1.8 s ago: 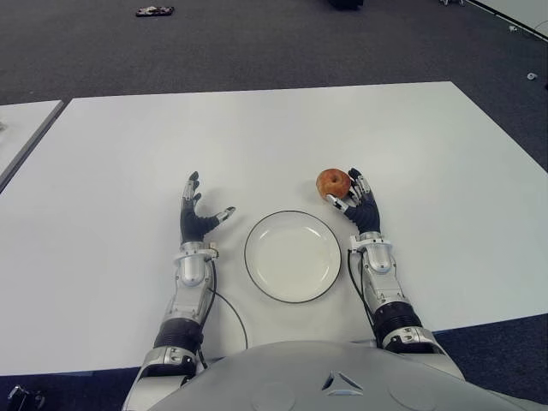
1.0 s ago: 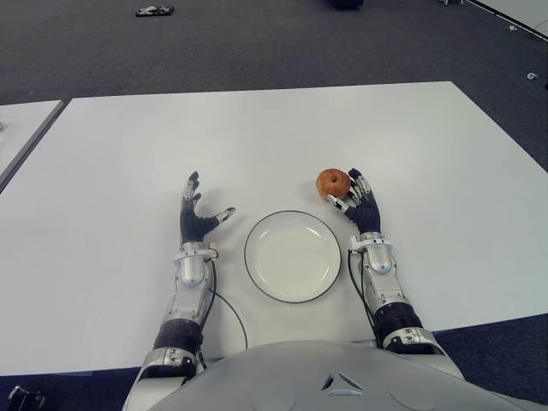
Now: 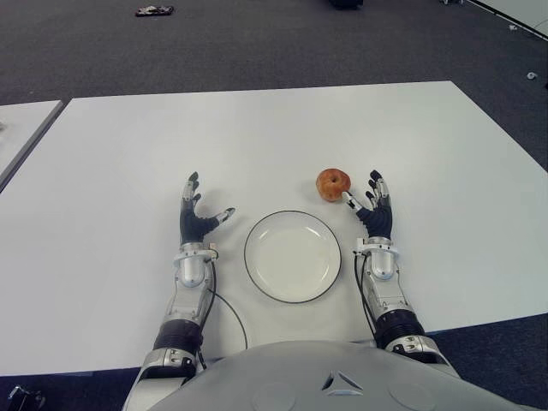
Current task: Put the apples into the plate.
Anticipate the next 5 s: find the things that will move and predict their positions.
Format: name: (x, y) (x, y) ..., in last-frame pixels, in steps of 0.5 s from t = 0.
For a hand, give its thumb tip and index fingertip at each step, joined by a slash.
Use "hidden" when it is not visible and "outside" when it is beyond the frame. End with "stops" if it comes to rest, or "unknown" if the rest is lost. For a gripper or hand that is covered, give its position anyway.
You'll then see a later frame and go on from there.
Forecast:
red apple: (333, 185) (330, 184) (330, 184) (330, 184) (330, 184) (330, 184) (327, 185) (318, 188) (308, 191) stops
right robot hand: (343, 193)/(374, 171) (335, 188)/(363, 166) (323, 183)/(347, 161) (319, 177)/(342, 156) (316, 175)/(337, 154) (315, 176)/(336, 154) (313, 180)/(331, 157) (307, 188)/(320, 163) (300, 195)/(309, 169) (297, 198)/(305, 171) (296, 199)/(305, 171)

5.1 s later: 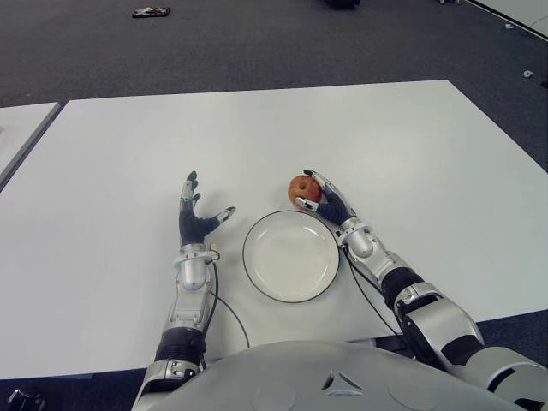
red apple: (305, 192) (305, 192) (307, 191) (311, 191) (314, 198) (317, 202) (318, 203) stops
right robot hand: (295, 199)/(305, 171) (295, 200)/(305, 171) (303, 191)/(308, 171) (310, 184)/(312, 172) (317, 180)/(313, 178) (321, 178)/(314, 182) (322, 177)/(315, 182) (323, 177)/(316, 182) (328, 180)/(320, 185) (333, 172)/(325, 177) (338, 155)/(331, 163)

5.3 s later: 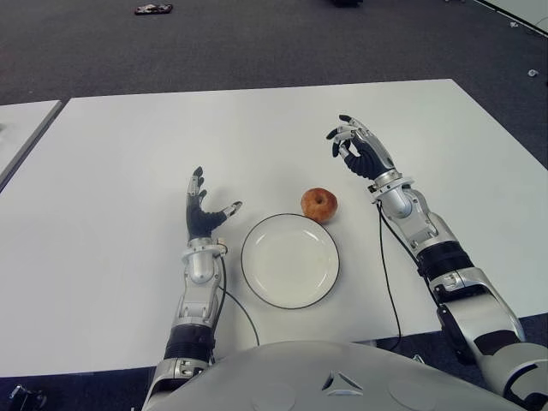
right robot hand: (341, 146)/(334, 155) (344, 145)/(337, 156) (337, 157)/(332, 167) (323, 178)/(321, 188) (314, 189)/(314, 198) (311, 189)/(312, 198) (322, 166)/(321, 175) (340, 132)/(335, 141) (354, 111)/(348, 121) (352, 110)/(345, 120) (335, 124)/(332, 137)

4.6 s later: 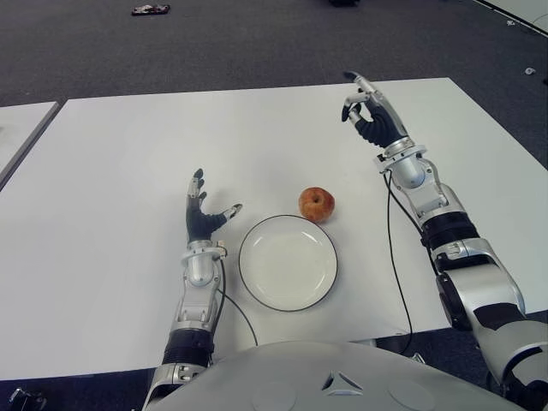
right robot hand: (351, 110)/(343, 120) (331, 128)/(329, 141) (324, 135)/(323, 150) (330, 127)/(327, 137) (342, 108)/(336, 115) (337, 106)/(329, 99) (337, 107)/(330, 99) (353, 99)/(328, 101) (362, 93)/(323, 102) (350, 106)/(315, 104) (325, 140)/(305, 118)

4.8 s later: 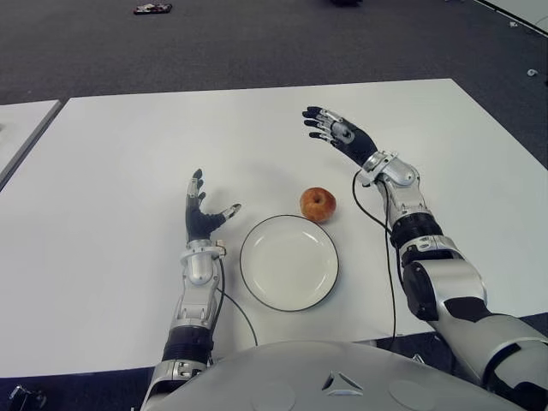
right robot hand: (333, 127)/(308, 108) (314, 160)/(299, 134) (303, 186)/(294, 154) (306, 200)/(295, 166) (308, 211)/(297, 176) (310, 216)/(299, 179) stops

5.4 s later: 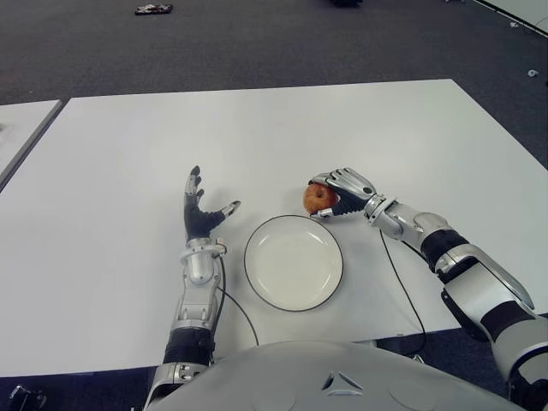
red apple: (320, 199) (322, 200) (324, 201) (326, 196) (335, 164) (338, 122) (340, 106) (315, 148) (301, 206) (297, 232) (296, 245)
right robot hand: (311, 215)/(309, 182) (313, 217)/(311, 183) (314, 218)/(312, 185) (316, 213)/(315, 179) (324, 179)/(327, 144) (324, 139)/(334, 95) (324, 127)/(336, 76) (303, 174)/(305, 118) (296, 233)/(282, 181) (295, 260)/(275, 210) (295, 273)/(274, 225)

